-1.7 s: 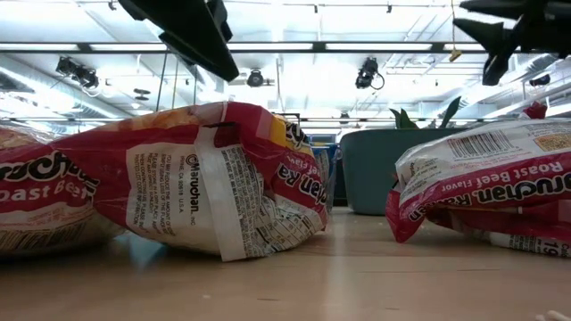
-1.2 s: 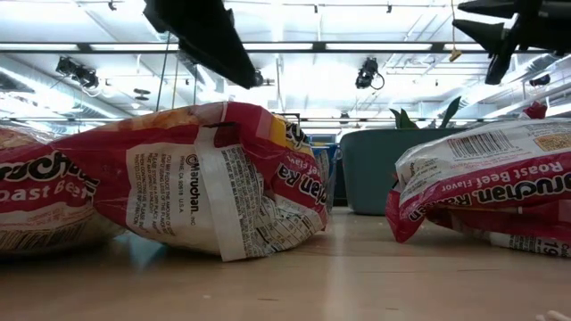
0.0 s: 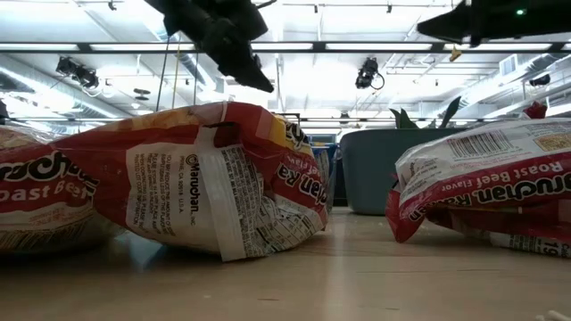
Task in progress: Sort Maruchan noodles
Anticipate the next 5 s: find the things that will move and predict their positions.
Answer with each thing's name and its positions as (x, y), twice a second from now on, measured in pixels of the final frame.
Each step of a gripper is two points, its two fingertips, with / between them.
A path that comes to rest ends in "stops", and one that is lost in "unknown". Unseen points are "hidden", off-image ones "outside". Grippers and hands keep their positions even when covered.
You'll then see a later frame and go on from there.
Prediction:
red Maruchan ramen packet: (36, 192) (36, 192) (36, 192) (36, 192) (36, 192) (34, 195) (33, 200) (34, 199) (34, 199) (35, 199) (31, 170)
robot's left gripper: (274, 90)/(272, 87) (230, 87)/(226, 80) (185, 72)/(178, 64) (162, 35)/(152, 24) (148, 79)/(117, 39) (108, 164)/(60, 144) (54, 147)/(24, 146) outside outside outside (5, 159)/(3, 159)
robot's right gripper: (416, 24)/(418, 27) (366, 50)/(366, 55) (370, 19)/(368, 29) outside/(381, 7) outside (354, 11)/(353, 16) (347, 14)/(346, 20) (351, 20)/(348, 26) (341, 23)/(339, 30) stops

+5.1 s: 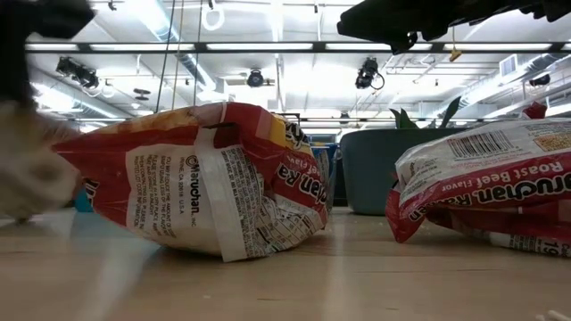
red Maruchan ramen packet: (30, 163) (125, 93) hidden hidden hidden hidden hidden hidden hidden hidden hidden
robot's left gripper: (33, 112)/(32, 112) (154, 52)/(154, 52) (159, 115)/(159, 115) (175, 156)/(175, 156) (173, 149)/(174, 146) (148, 171)/(148, 171) (144, 152)/(143, 153) (160, 132)/(155, 119) (184, 156)/(169, 141) (192, 211)/(170, 210) (182, 220)/(171, 220)
robot's right gripper: (342, 21)/(339, 29) (342, 21)/(339, 30) (356, 8)/(351, 20) (357, 11)/(352, 22) (357, 13)/(352, 24) (357, 13)/(352, 24) (358, 17)/(353, 27) (361, 30)/(356, 38) (351, 37)/(348, 44) stops

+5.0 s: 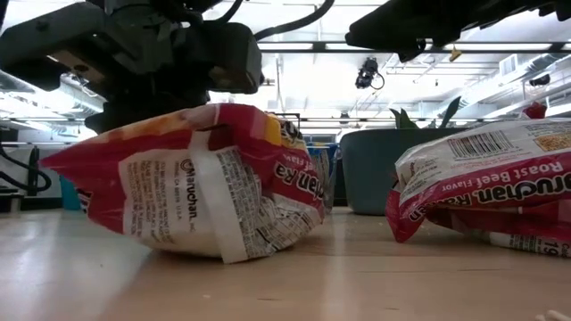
red Maruchan ramen packet: (195, 182) (161, 189) (137, 122) (117, 138) (117, 152) (113, 159) (109, 163) stops
robot's left gripper: (182, 220)/(171, 220) (156, 166)/(154, 165) (134, 86)/(133, 86) (129, 105)/(129, 105) (122, 130)/(122, 130) (110, 151)/(110, 153) (119, 134)/(119, 140) (115, 158)/(117, 157) (152, 113)/(153, 105) (185, 108)/(177, 101) (179, 110)/(169, 102)
robot's right gripper: (350, 33)/(346, 41) (350, 33)/(346, 41) (352, 35)/(348, 43) (351, 31)/(347, 39) (351, 31)/(347, 39) (351, 31)/(347, 40) (351, 31)/(347, 39) (352, 30)/(347, 39) (353, 31)/(348, 40) (392, 69)/(388, 78) (526, 76)/(510, 90)

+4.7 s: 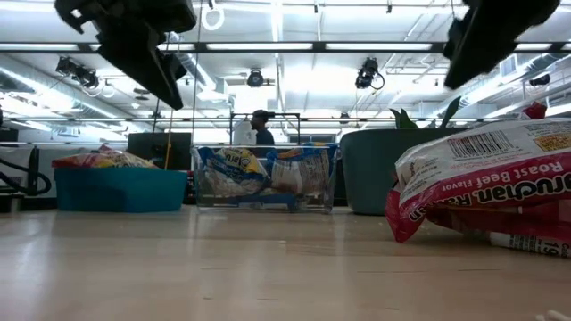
red Maruchan ramen packet: (493, 170) (493, 170) (493, 170) (444, 126) (386, 73) (351, 52) (342, 51) (327, 62) (236, 59) (170, 124) (146, 148)
robot's left gripper: (182, 108)/(172, 100) (180, 109)/(170, 101) (204, 88)/(196, 78) (253, 76)/(243, 60) (313, 63)/(290, 15) (335, 73)/(312, 27) (333, 74)/(320, 51) (320, 79)/(310, 64) (237, 63)/(236, 59) (155, 129)/(159, 135) (133, 153)/(129, 163)
robot's right gripper: (451, 81)/(445, 92) (543, 90)/(523, 101) (520, 123)/(518, 124) (441, 24)/(441, 24) outside outside outside outside outside (376, 24)/(372, 29) (371, 24)/(367, 31)

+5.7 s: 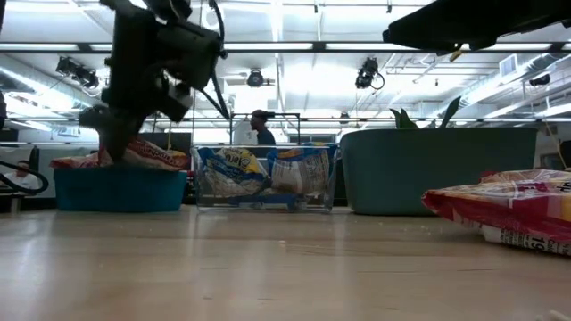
red Maruchan ramen packet: (514, 210) (514, 210) (514, 210) (514, 210) (514, 210) (514, 210) (514, 210) (518, 208) (519, 182) (334, 105) (191, 74)
robot's left gripper: (129, 148)/(118, 163) (154, 130)/(148, 140) (148, 158)/(142, 167) (195, 130)/(189, 126) (270, 127)/(264, 117) (380, 153)/(388, 148) (427, 187)/(443, 188) (437, 197)/(459, 203) (452, 148)/(453, 148) (305, 18)/(305, 18) (189, 20)/(189, 20)
robot's right gripper: (387, 32)/(382, 39) (389, 30)/(383, 37) (389, 26)/(383, 33) (400, 60)/(393, 66) (410, 57)/(398, 66) (484, 120)/(469, 128) (436, 87)/(429, 91) (438, 87)/(431, 91) (435, 86)/(428, 89) (430, 68)/(426, 70) (428, 67)/(424, 68)

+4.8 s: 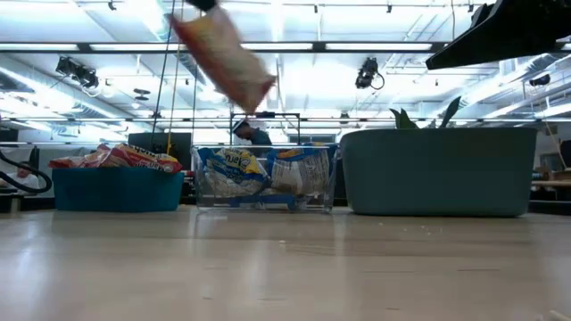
red Maruchan ramen packet: (223, 59) (142, 96) (150, 122) (136, 139) (127, 143) (118, 147) stops
robot's left gripper: (226, 16)/(226, 16) (141, 59)/(141, 59) (133, 84)/(134, 84) (94, 126)/(95, 126) (84, 110)/(87, 109) (131, 123)/(136, 124) (147, 108)/(153, 107) (191, 47)/(191, 38) (184, 43)/(184, 41) (170, 32)/(170, 31) (161, 45)/(160, 45)
robot's right gripper: (429, 67)/(425, 69) (426, 64)/(423, 66) (421, 62)/(418, 64) (421, 63)/(417, 65) (421, 63)/(417, 65) (421, 63)/(417, 65) (420, 63)/(416, 65) (434, 59)/(428, 63) (452, 65)/(450, 67) (444, 71)/(443, 71) (458, 62)/(458, 63)

